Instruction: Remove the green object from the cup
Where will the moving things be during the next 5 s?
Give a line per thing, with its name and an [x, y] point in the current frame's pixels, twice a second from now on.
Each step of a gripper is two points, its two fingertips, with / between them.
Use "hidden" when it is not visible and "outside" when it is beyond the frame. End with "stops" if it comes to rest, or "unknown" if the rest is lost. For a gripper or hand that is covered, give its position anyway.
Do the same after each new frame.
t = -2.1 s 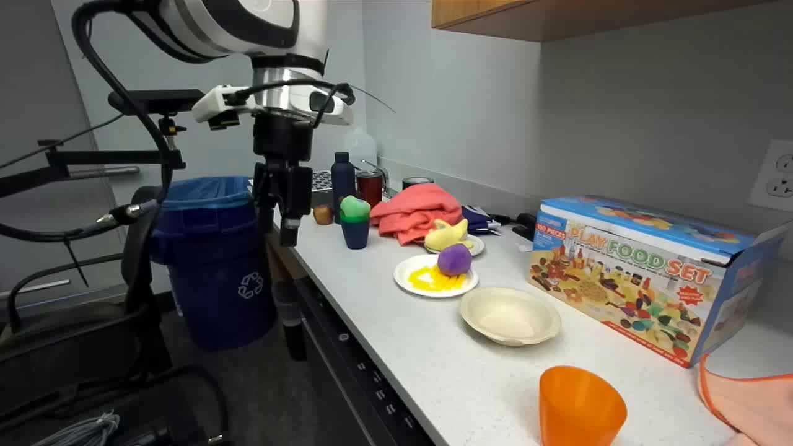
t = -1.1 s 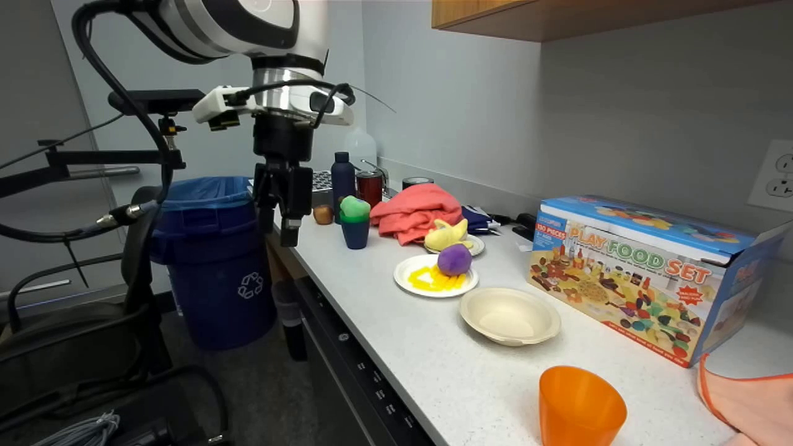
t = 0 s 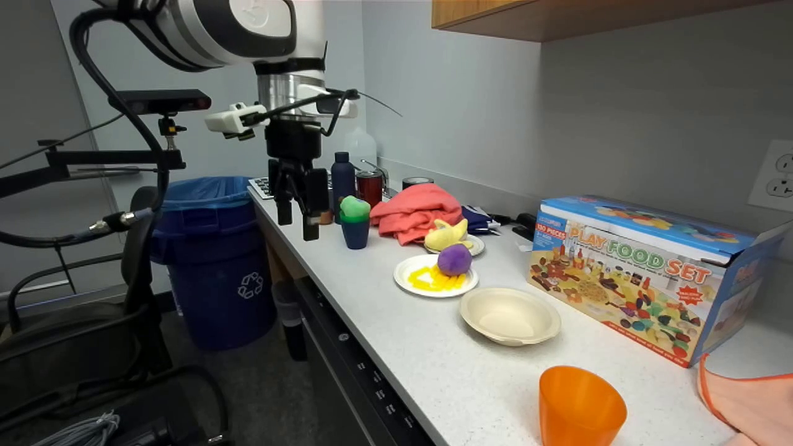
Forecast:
gripper: [312, 238]/[288, 225] [312, 239]/[287, 225] [312, 239]/[288, 226] [340, 214]/[313, 204] [375, 200]/[347, 187] [373, 201]/[343, 184] [373, 203]/[343, 185] [364, 208]/[333, 193] [366, 207]/[333, 199] [370, 203]/[337, 197] [370, 202]/[337, 197]

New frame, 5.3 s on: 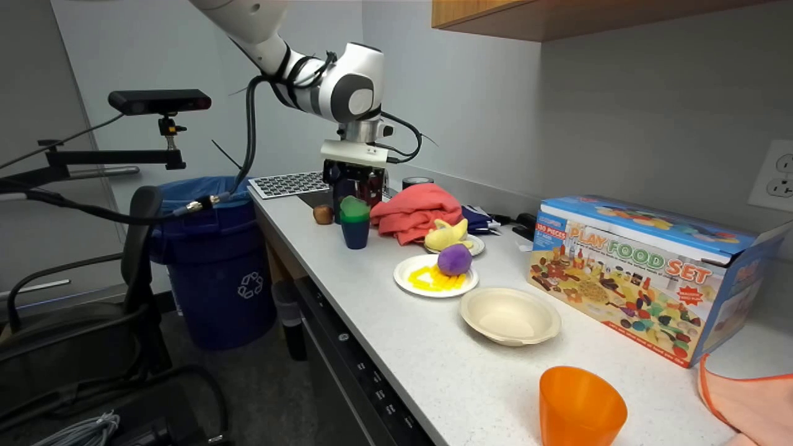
gripper: [368, 203]/[337, 198] [359, 205]/[347, 203] [354, 203]/[354, 203] stops

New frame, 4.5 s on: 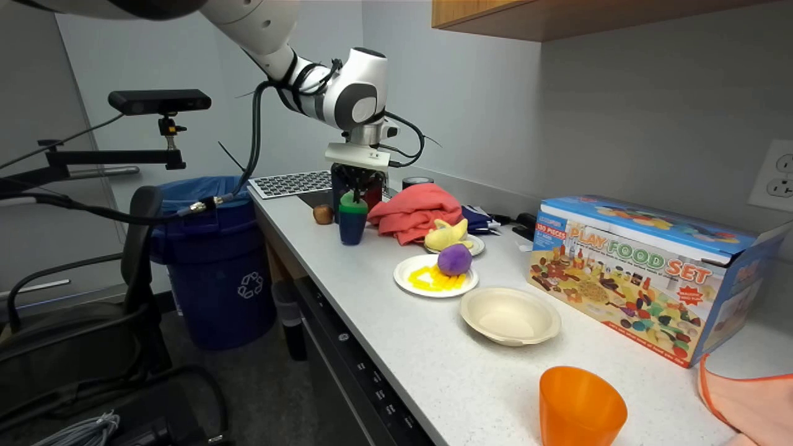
green plush toy: [353, 204] [353, 204] [353, 204] [353, 204] [351, 206] [351, 206] [351, 206] [351, 206] [351, 206] [350, 206] [342, 191]
gripper: [358, 201]/[357, 201] [358, 201]/[357, 201] [358, 201]/[357, 201] [358, 202]/[357, 202] [357, 203]/[356, 203] [357, 203]/[357, 203] [357, 203]/[357, 203] [357, 203]/[357, 203] [357, 203]/[357, 203] [357, 203]/[357, 203] [347, 185]/[346, 185]

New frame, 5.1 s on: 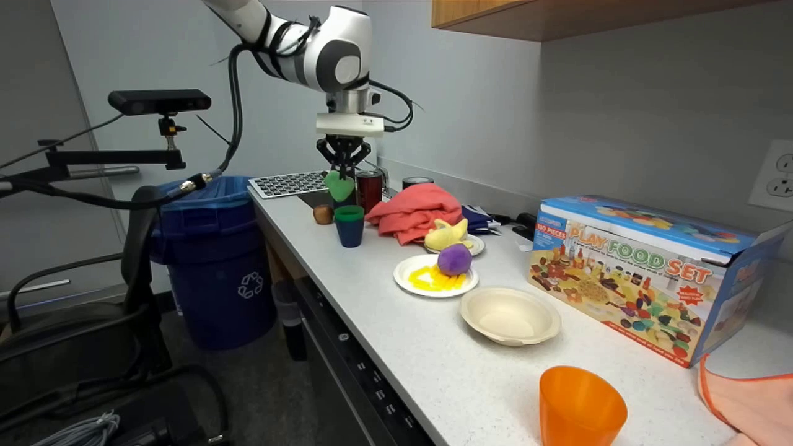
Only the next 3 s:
green plush toy: [339, 186] [359, 185] [400, 212] [413, 244] [413, 253] stops
gripper: [344, 177]/[343, 177] [365, 173]/[365, 173] [406, 200]/[405, 200] [419, 235]/[418, 235] [417, 243]/[416, 243] [417, 243]/[415, 243] [413, 237]/[390, 229]

